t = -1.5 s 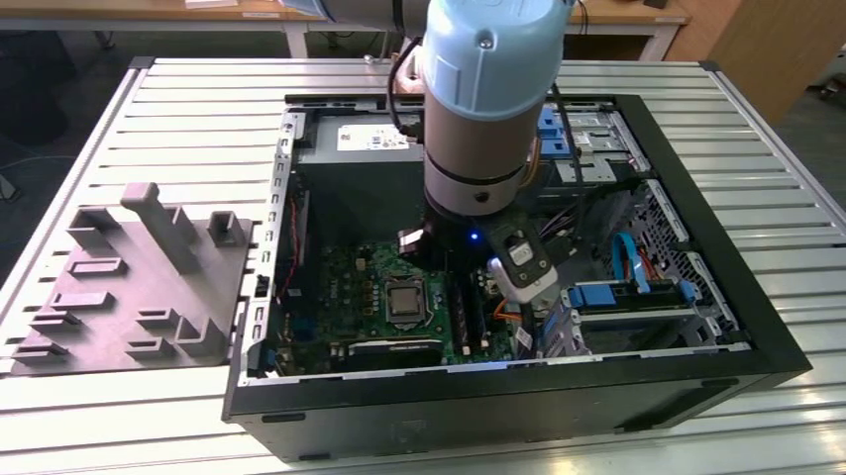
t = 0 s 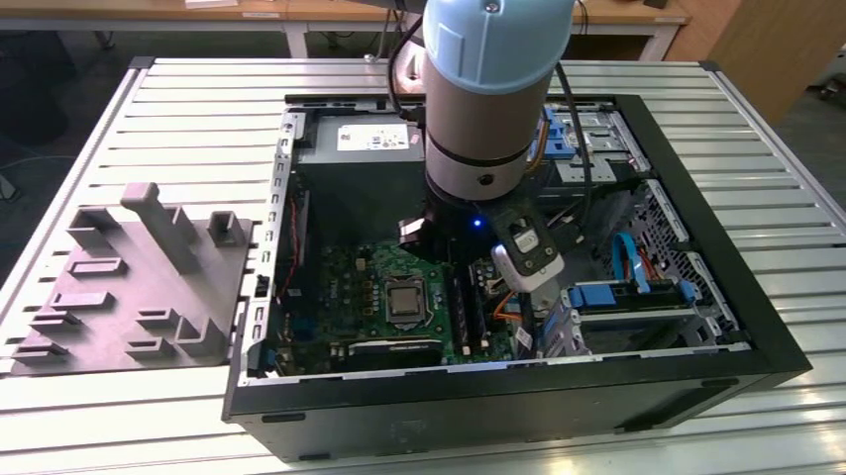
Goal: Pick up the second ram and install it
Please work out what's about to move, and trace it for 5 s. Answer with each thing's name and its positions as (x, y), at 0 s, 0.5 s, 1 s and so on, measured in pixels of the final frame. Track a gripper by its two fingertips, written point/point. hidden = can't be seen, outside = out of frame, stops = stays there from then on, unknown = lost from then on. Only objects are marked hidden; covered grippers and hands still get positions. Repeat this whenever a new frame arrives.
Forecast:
gripper: (466, 276)/(459, 277) (463, 276)/(462, 276) (463, 276)/(462, 276) (463, 276)/(462, 276) (462, 275)/(462, 275) (461, 269)/(461, 269) (459, 257)/(459, 257) (458, 248)/(458, 248) stops

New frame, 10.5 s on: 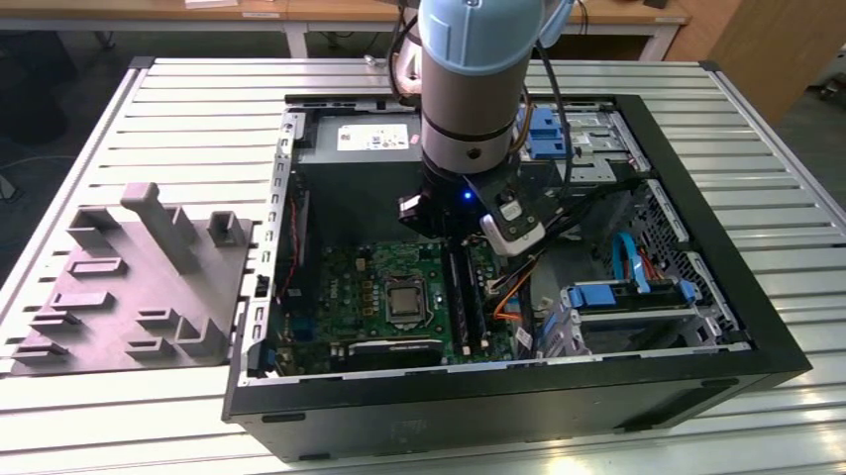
gripper: (457, 252)/(457, 252) (457, 252)/(457, 252) (457, 252)/(457, 252) (457, 253)/(456, 253) (457, 252)/(456, 252) (457, 248)/(457, 248) (458, 248)/(457, 248) (458, 251)/(458, 251) (459, 258)/(459, 258) (461, 268)/(461, 268) (462, 278)/(462, 278)

